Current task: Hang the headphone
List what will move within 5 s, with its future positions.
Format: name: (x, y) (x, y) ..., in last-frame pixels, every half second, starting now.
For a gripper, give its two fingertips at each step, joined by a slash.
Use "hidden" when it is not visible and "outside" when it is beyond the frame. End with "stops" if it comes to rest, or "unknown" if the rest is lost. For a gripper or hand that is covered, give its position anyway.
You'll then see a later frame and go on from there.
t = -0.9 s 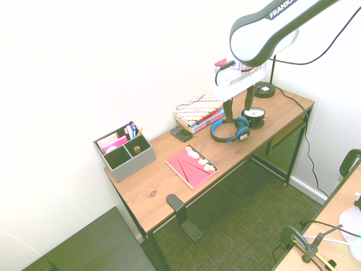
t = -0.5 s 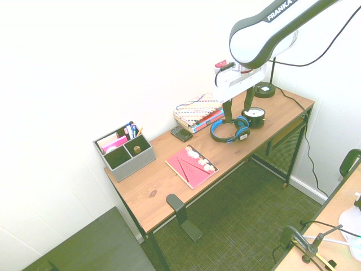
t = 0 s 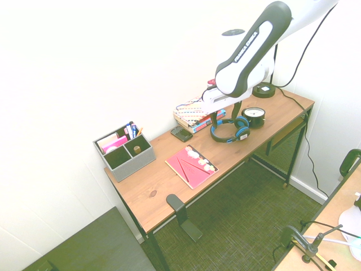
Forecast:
black and blue headphones: (231, 130) (231, 130) (231, 130) (231, 130) (231, 125) (237, 124) (236, 130) (228, 159) (227, 204) (210, 225) (202, 232)
robot gripper: (215, 128)/(233, 120) (205, 135)/(222, 127) (205, 137)/(218, 132) (209, 135)/(217, 132) (211, 132)/(215, 131) (216, 129)/(220, 128) (213, 137)/(217, 135) (203, 172)/(207, 170) (202, 214)/(206, 211) (186, 231)/(190, 228) (179, 237)/(183, 234)

